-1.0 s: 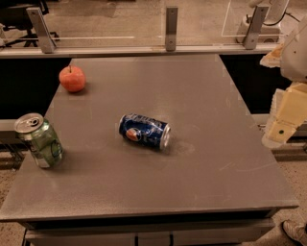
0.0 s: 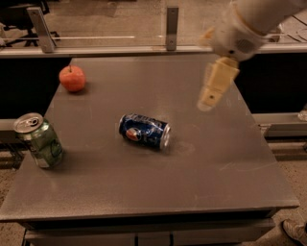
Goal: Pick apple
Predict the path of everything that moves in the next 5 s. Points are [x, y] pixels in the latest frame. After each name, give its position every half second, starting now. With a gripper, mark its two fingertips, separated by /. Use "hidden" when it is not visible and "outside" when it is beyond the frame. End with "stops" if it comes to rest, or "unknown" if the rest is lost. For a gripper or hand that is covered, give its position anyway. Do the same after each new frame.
red apple: [72, 79] [72, 79] [72, 79] [72, 79] [72, 79] [72, 79] [72, 79] [72, 79] [72, 79] [63, 79] [61, 81]
robot gripper: [204, 107]/[201, 42] [153, 85]/[149, 31] [119, 71]/[124, 22] [98, 74]/[119, 29] [91, 79]/[115, 37] [84, 79]/[108, 36] [72, 78]/[98, 35] [59, 81]/[88, 40] [44, 89]/[73, 53] [45, 95]/[72, 60] [52, 98]/[80, 68]

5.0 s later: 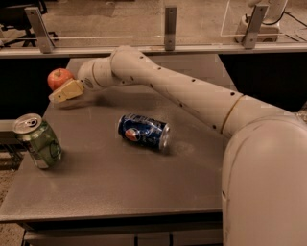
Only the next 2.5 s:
red apple: [61, 81] [63, 80] [63, 80] [59, 66] [56, 52] [53, 43]
robot gripper: [52, 98]/[80, 68] [53, 96]/[76, 69] [55, 90]/[67, 74] [51, 78]/[64, 60] [48, 65]/[62, 46] [46, 57]/[60, 37]

